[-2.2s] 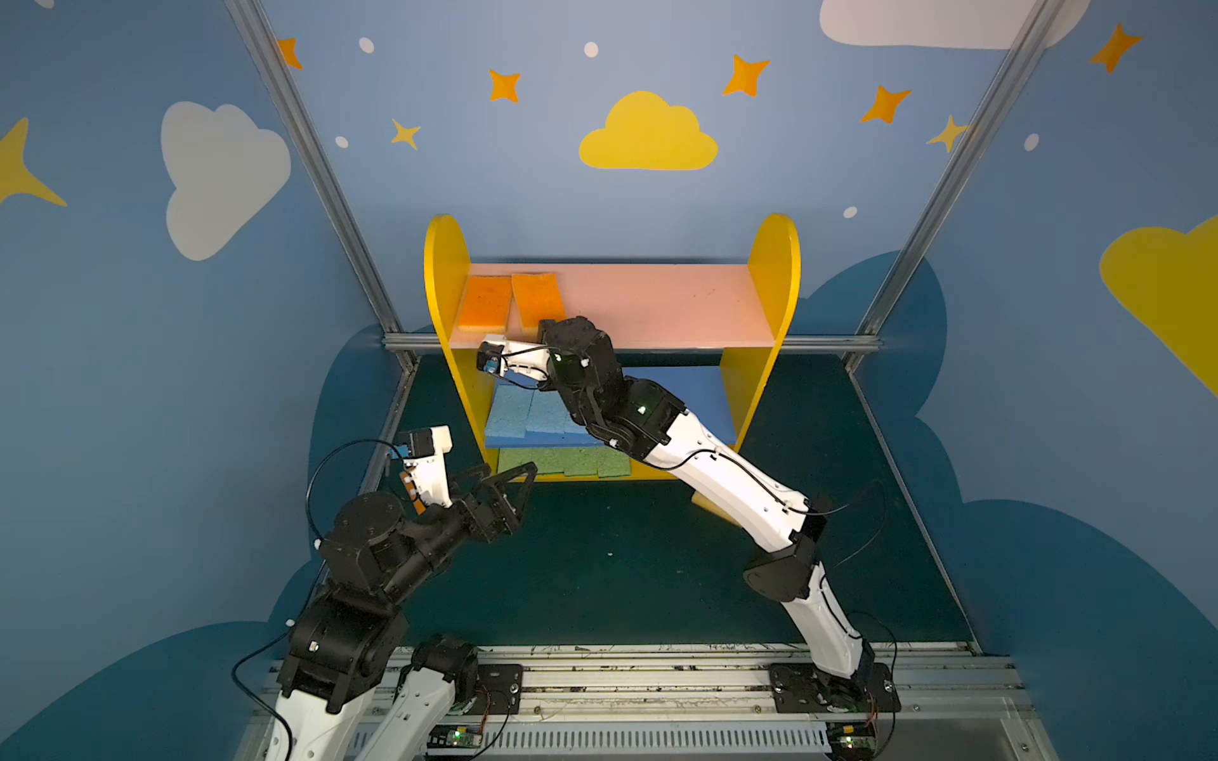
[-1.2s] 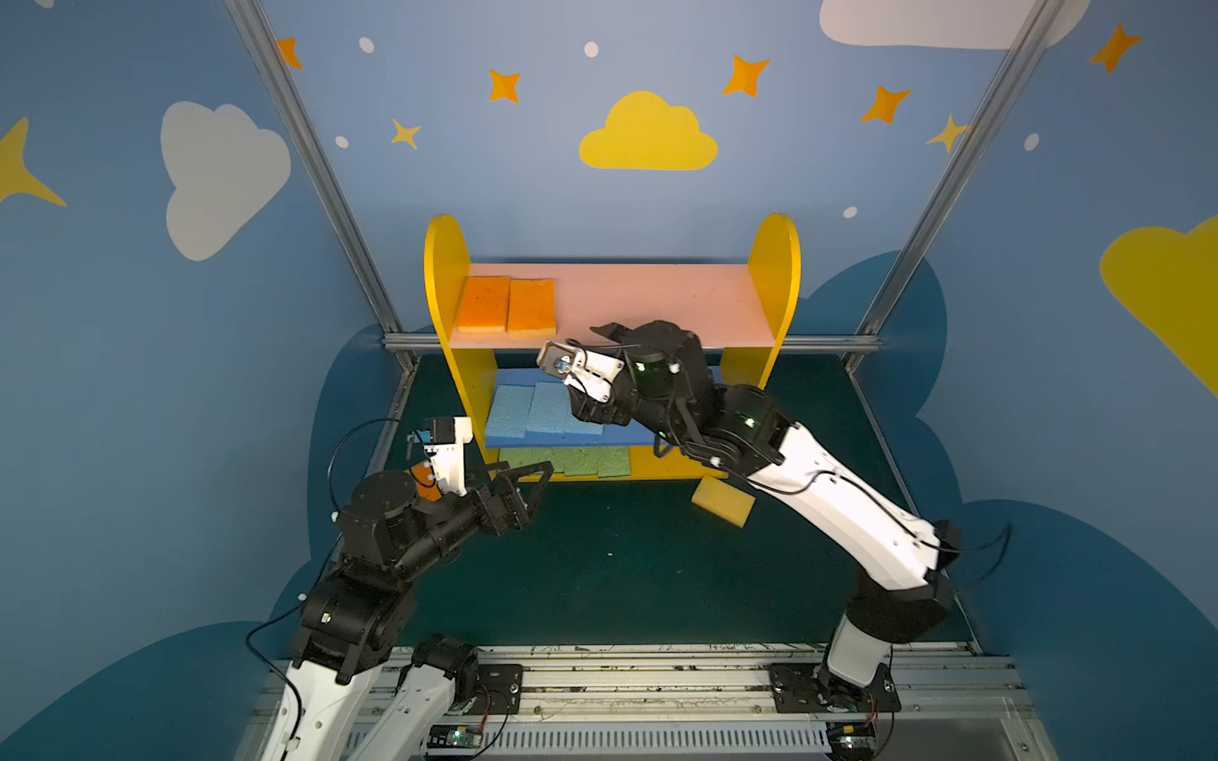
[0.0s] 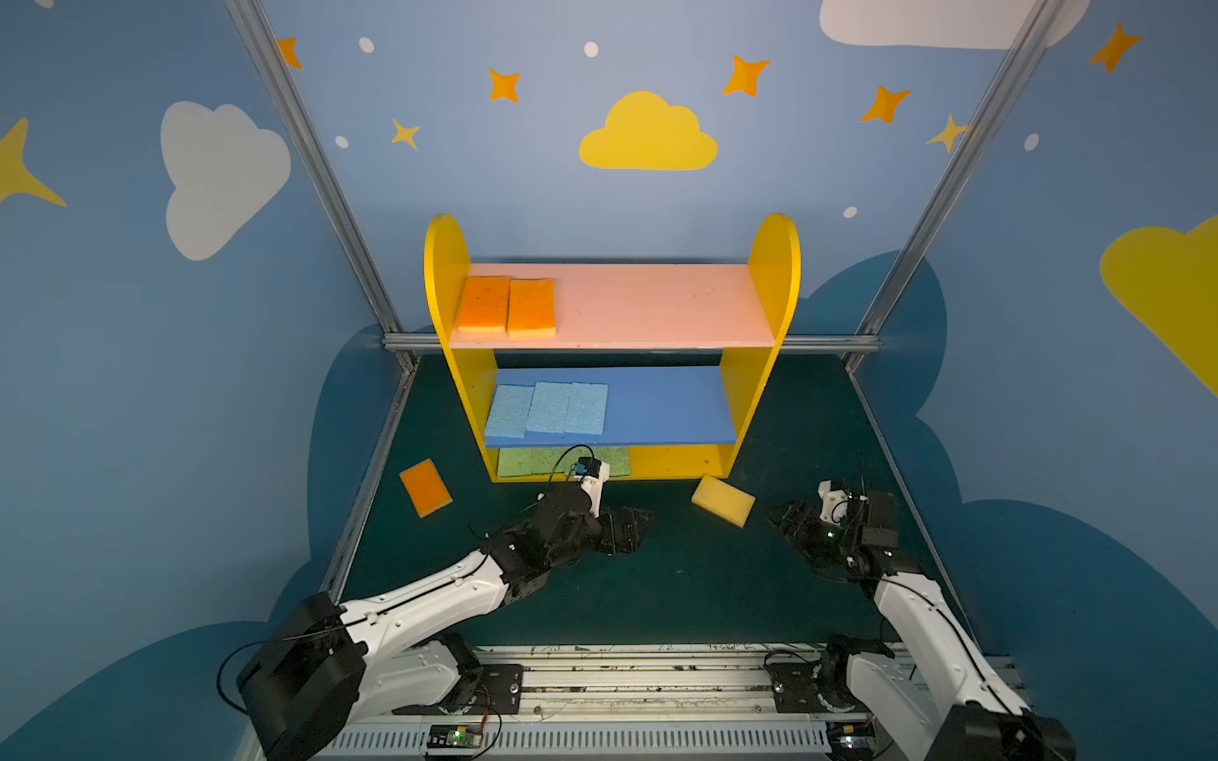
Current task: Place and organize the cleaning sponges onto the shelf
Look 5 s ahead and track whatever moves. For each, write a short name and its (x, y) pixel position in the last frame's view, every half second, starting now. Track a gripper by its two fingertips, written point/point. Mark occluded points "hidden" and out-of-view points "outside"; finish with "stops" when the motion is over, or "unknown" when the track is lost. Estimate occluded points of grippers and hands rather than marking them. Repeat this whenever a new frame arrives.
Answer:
orange sponge with yellow side: (723, 500) (723, 500) (723, 498) (715, 496) (691, 497) (673, 493) (666, 487) (663, 480) (665, 472) (678, 440) (667, 371)
robot's left gripper: (611, 512)/(651, 517) (608, 513)/(647, 514) (607, 515)/(646, 514) (605, 504)/(640, 504) (622, 501)/(652, 503) (649, 497)/(661, 497) (644, 488)/(645, 488) (644, 482)/(646, 482) (645, 478)/(647, 478) (592, 473)/(613, 471) (560, 485)/(589, 479)
robot's right gripper: (766, 513)/(785, 533) (744, 500)/(756, 518) (737, 512)/(742, 519) (741, 510)/(741, 510) (718, 508)/(718, 508) (701, 503)/(701, 503) (700, 487)/(707, 496) (692, 484)/(693, 489) (690, 479)/(690, 480) (707, 453)/(707, 453) (712, 374)/(712, 374)

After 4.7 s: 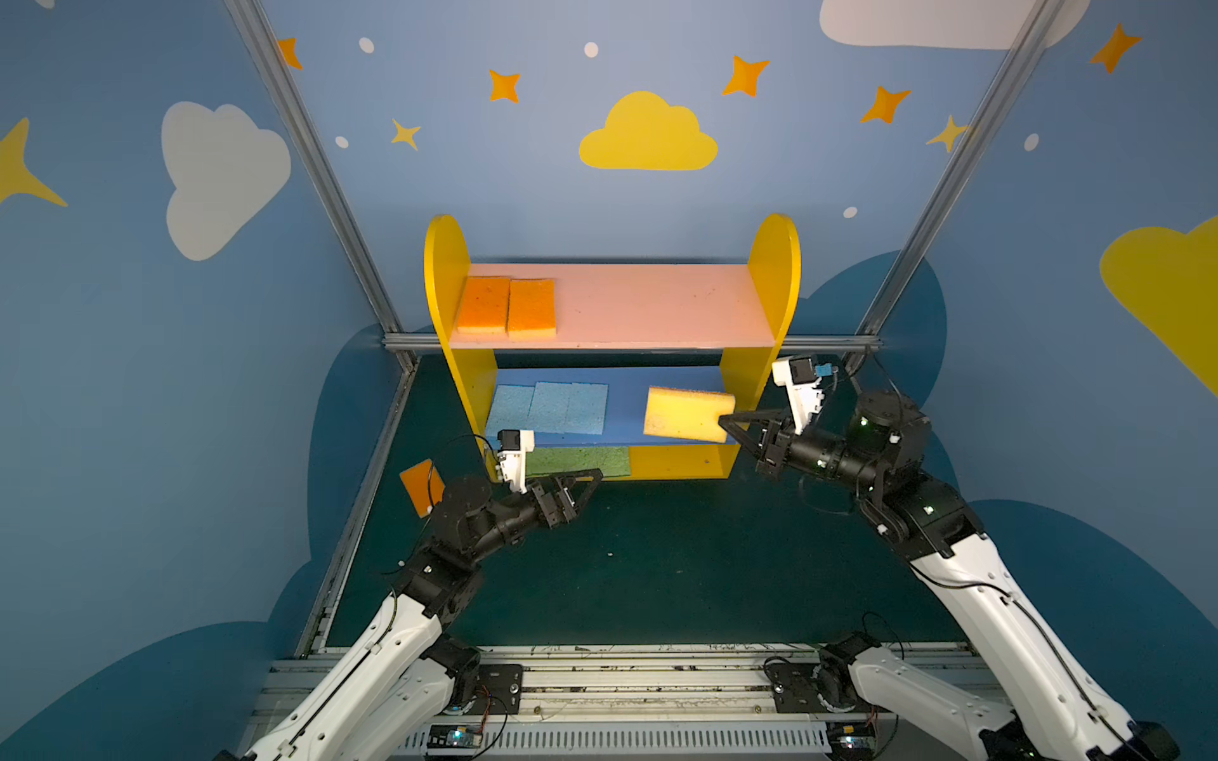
orange sponge with yellow side: (689, 415) (647, 333) (617, 301) (592, 304) stops
robot's left gripper: (575, 478)/(600, 474) (554, 486)/(584, 479) (547, 488)/(578, 483) (544, 493)/(576, 488) (543, 493)/(575, 487) (540, 493)/(572, 487) (540, 493)/(571, 487) (537, 494)/(568, 487) (527, 497)/(559, 486) stops
robot's right gripper: (720, 419)/(720, 419) (685, 342)/(685, 342) (630, 299)/(631, 299) (597, 325)/(611, 308) (587, 354)/(603, 333) (605, 333)/(615, 322) (598, 326)/(600, 324) (584, 334)/(585, 334) (585, 331)/(585, 331) (637, 294)/(638, 294) (624, 306)/(624, 306)

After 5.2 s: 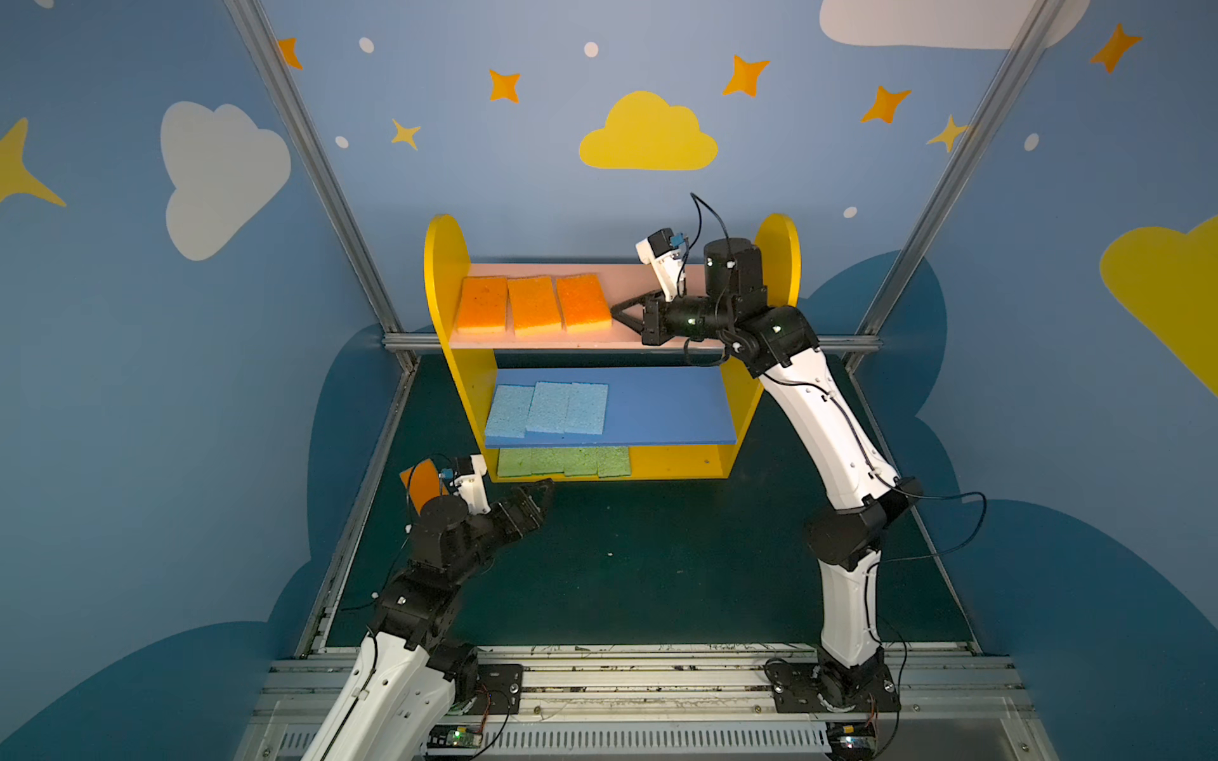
orange sponge: (424, 487) (424, 487) (424, 487) (424, 487) (426, 487) (428, 487) (426, 488) (424, 486) (436, 464) (458, 451) (479, 438)
robot's left gripper: (520, 499)/(552, 484) (490, 509)/(523, 483) (447, 520)/(476, 484) (417, 493)/(450, 456) (417, 503)/(449, 471) (404, 495)/(440, 471) (402, 496)/(437, 476) (408, 495)/(436, 479) (425, 463)/(453, 445) (460, 434)/(490, 419) (480, 437)/(510, 423)
robot's right gripper: (611, 312)/(611, 312) (601, 319)/(607, 316) (651, 351)/(657, 347) (664, 389)/(682, 375) (682, 388)/(699, 377) (686, 383)/(701, 370) (686, 381)/(701, 371) (684, 387)/(699, 377) (630, 470)/(649, 430) (567, 577)/(566, 514) (496, 515)/(490, 480)

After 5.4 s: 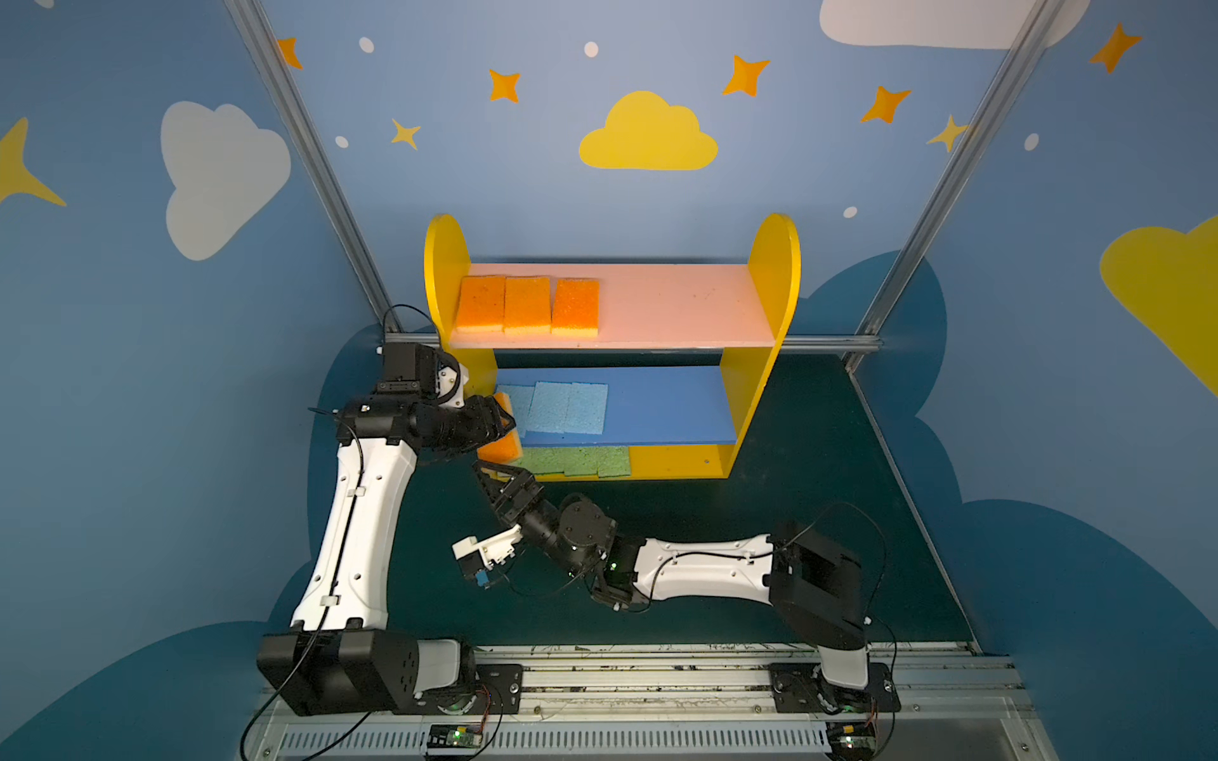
orange sponge: (497, 428) (497, 427) (499, 429) (502, 432) (569, 403) (670, 302) (655, 306) (640, 309) stops
robot's left gripper: (483, 437)/(512, 423) (482, 434)/(512, 419) (485, 433)/(514, 418) (475, 433)/(519, 412) (447, 447)/(496, 431) (490, 470)/(534, 459) (509, 476)/(551, 468) (510, 472)/(552, 465) stops
robot's right gripper: (484, 482)/(474, 464) (501, 481)/(489, 464) (499, 452)/(492, 441) (498, 446)/(498, 446) (570, 421)/(570, 420) (661, 309)/(662, 307) (628, 313)/(629, 311) (622, 322)/(629, 302) (623, 360)/(636, 317) (658, 319)/(671, 299) (668, 320)/(671, 318)

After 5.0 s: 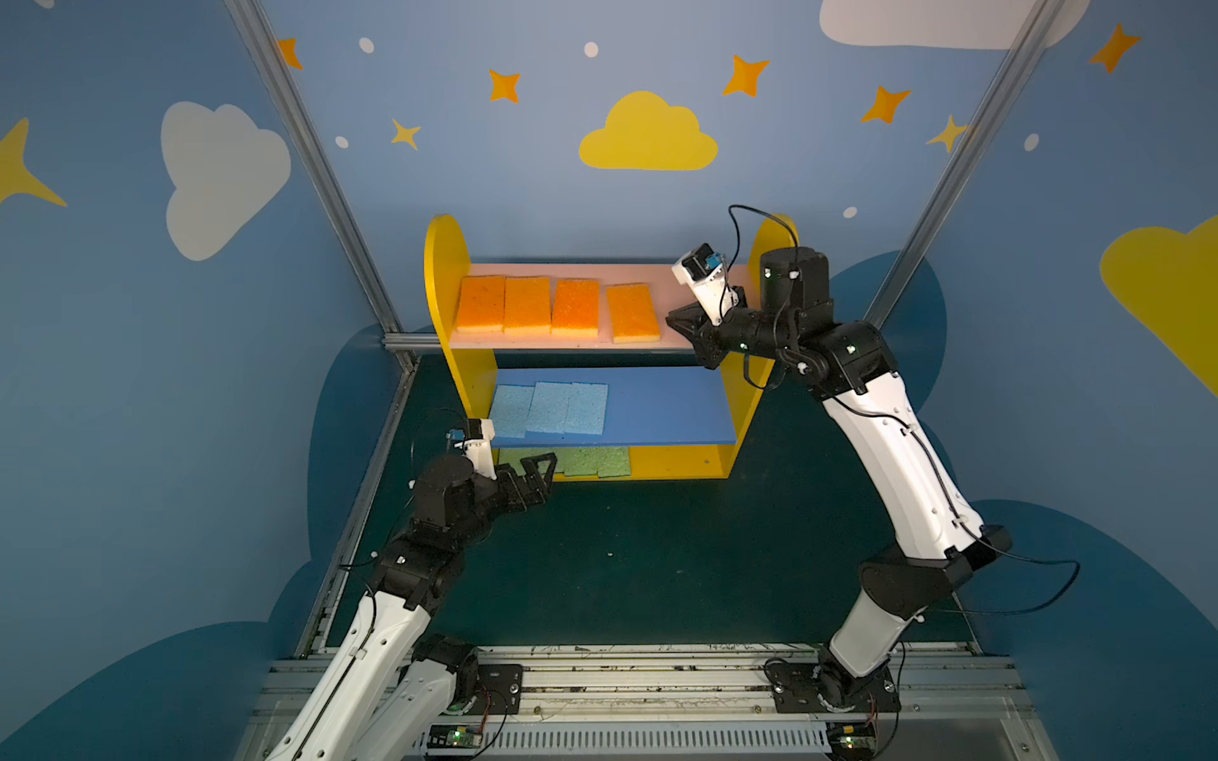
orange sponge: (634, 312) (631, 310) (626, 305) (620, 301) stops
robot's left gripper: (513, 466)/(554, 458) (512, 466)/(554, 458) (512, 466)/(554, 458) (513, 466)/(555, 458) (512, 465)/(554, 457) (497, 458)/(541, 449) (461, 471)/(512, 462) (447, 509)/(500, 496) (417, 511)/(466, 493) (437, 485)/(482, 471) (442, 482)/(486, 467)
robot's right gripper: (668, 320)/(671, 318) (654, 338)/(669, 322) (640, 329)/(654, 314) (629, 328)/(642, 313) (621, 326)/(633, 309) (642, 329)/(665, 304) (709, 397)/(739, 362) (760, 466)/(807, 462) (798, 473)/(845, 484) (806, 467)/(852, 483) (795, 466)/(841, 479)

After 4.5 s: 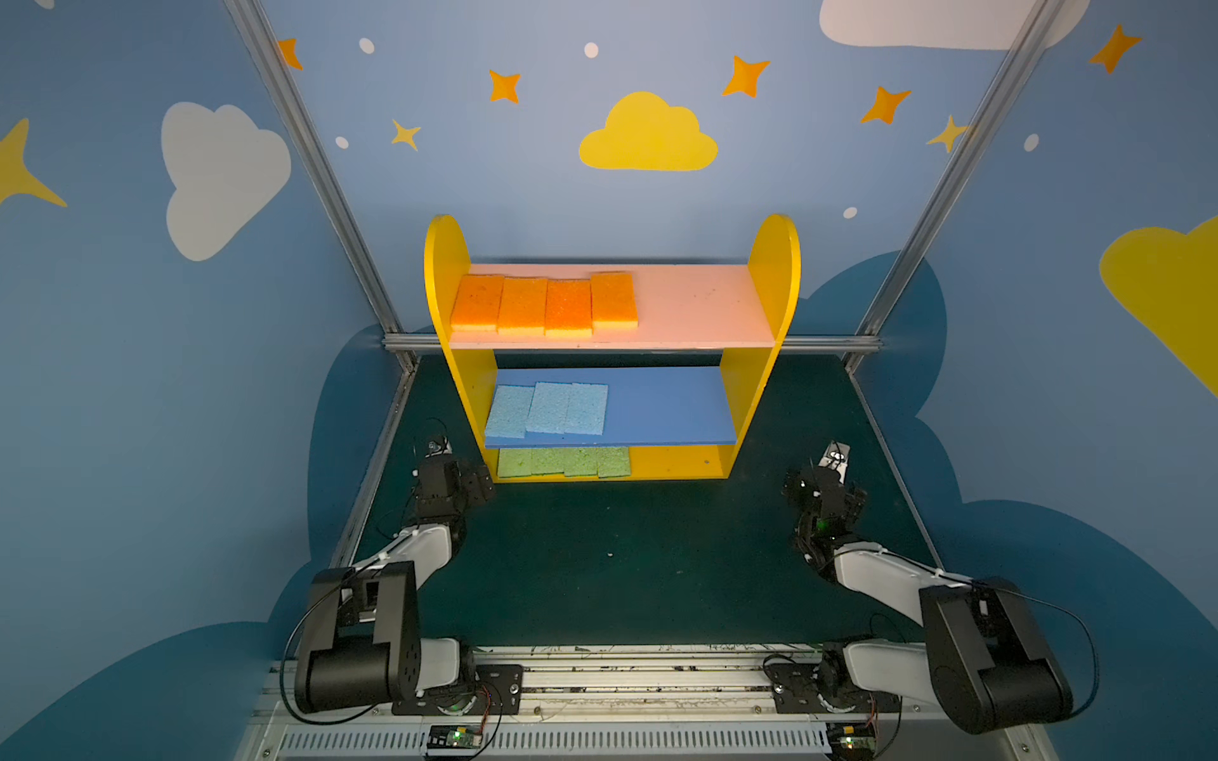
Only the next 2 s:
robot's left gripper: (437, 485)/(482, 471) (442, 482)/(486, 467) (444, 473)/(490, 462) (471, 469)/(516, 469) (475, 451)/(520, 454)
robot's right gripper: (806, 467)/(852, 483) (795, 466)/(841, 479) (782, 468)/(829, 476) (791, 463)/(836, 471) (787, 451)/(832, 460)

